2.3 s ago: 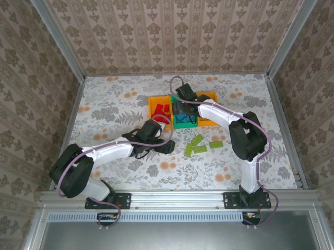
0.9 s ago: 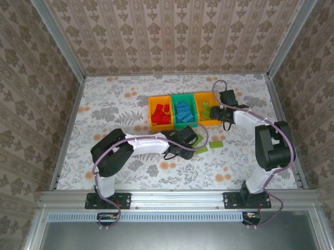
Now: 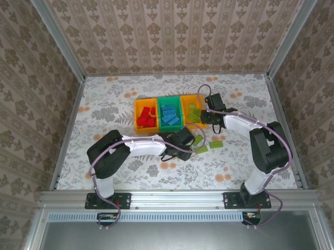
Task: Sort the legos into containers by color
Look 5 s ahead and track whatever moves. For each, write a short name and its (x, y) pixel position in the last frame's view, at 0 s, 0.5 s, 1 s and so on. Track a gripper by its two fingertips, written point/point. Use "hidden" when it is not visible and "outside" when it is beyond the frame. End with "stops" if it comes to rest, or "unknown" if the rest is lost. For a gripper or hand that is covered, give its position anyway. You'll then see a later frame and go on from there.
orange bin with red bricks: (147, 115) (137, 125) stops
green bin with blue bricks: (170, 113) (161, 120) stops
orange bin with green bricks: (193, 111) (184, 116) stops
lime green lego brick: hidden hidden hidden (187, 129) (183, 119) (182, 116) stops
robot's left gripper: (182, 151)/(187, 154) (175, 153)/(181, 156) (174, 155)/(180, 157) (182, 136)/(188, 138) (178, 122)/(184, 123) (179, 116)/(186, 117) (172, 117)/(188, 119) (167, 117)/(183, 120) (164, 121)/(180, 124) stops
robot's right gripper: (204, 117)/(206, 117) (196, 121)/(198, 121) (191, 122)/(200, 122) (202, 125)/(219, 126) (212, 136)/(230, 140) (212, 142)/(231, 145) (210, 145)/(228, 148) (208, 145)/(225, 146) (206, 144)/(223, 144) stops

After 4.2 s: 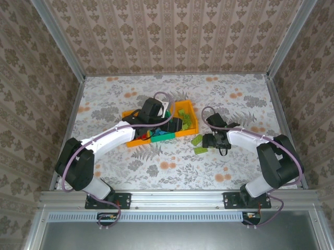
lime green lego brick: (201, 150) (201, 150) (200, 150) (200, 150) (200, 150) (200, 150) (200, 150) (200, 150) hidden hidden (222, 119)
robot's left gripper: (164, 121)/(180, 124) (164, 122)/(180, 124) (163, 123)/(179, 126) (162, 124)/(178, 126) (157, 129)/(173, 131) (157, 135)/(174, 139) (157, 136)/(173, 140) (153, 136)/(170, 141) stops
robot's right gripper: (207, 144)/(222, 145) (208, 145)/(222, 146) (209, 145)/(221, 145) (207, 142)/(219, 143) (190, 114)/(200, 116) (178, 112)/(189, 113) (173, 115)/(189, 115) (185, 131)/(204, 130) (195, 146)/(213, 147) (194, 152)/(211, 153) (195, 151)/(205, 152)

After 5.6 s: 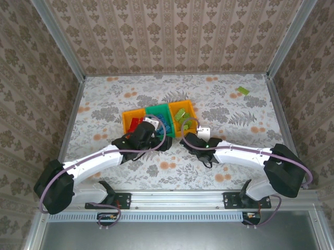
lime green lego brick: (243, 91) (243, 91) (243, 91) (243, 91) (243, 91) (240, 92) (237, 94) (235, 94) (224, 104) hidden hidden
robot's left gripper: (152, 135)/(169, 139) (152, 134)/(169, 139) (161, 135)/(177, 143) (171, 138)/(185, 148) (179, 139)/(192, 148) (181, 139)/(193, 148) (182, 139)/(194, 148) (181, 140)/(193, 149) (177, 139)/(189, 148) (160, 136)/(175, 143) (153, 136)/(169, 141)
robot's right gripper: (195, 144)/(207, 145) (212, 131)/(227, 136) (224, 110)/(241, 118) (233, 83)/(247, 90) (236, 80)/(248, 88) (232, 83)/(243, 90) (228, 89)/(239, 92) (232, 94)/(237, 95) (223, 105)/(227, 106) (197, 111)/(202, 111) (183, 120)/(187, 120)

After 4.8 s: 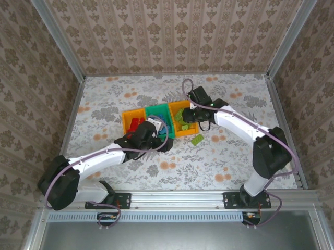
robot's right gripper: (186, 117)/(190, 116) (179, 118)/(187, 118) (183, 121)/(199, 121) (190, 142)/(205, 145) (188, 143)/(202, 146) (189, 142)/(203, 146) (191, 143)/(204, 146) (192, 142)/(206, 146) (191, 140)/(206, 144) (198, 140)/(206, 142) (198, 137)/(203, 138)

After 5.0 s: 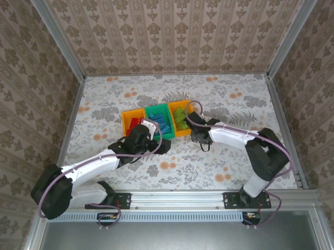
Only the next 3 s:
robot's left gripper: (153, 137)/(169, 142) (150, 136)/(167, 141) (143, 136)/(160, 139) (109, 125)/(130, 125) (95, 129)/(114, 128) (97, 122)/(115, 121) (98, 121)/(116, 120)
robot's right gripper: (198, 137)/(203, 138) (183, 116)/(188, 116) (178, 115)/(194, 115) (224, 114)/(244, 116) (227, 119)/(245, 121) (224, 115)/(242, 116) (224, 115)/(242, 116)

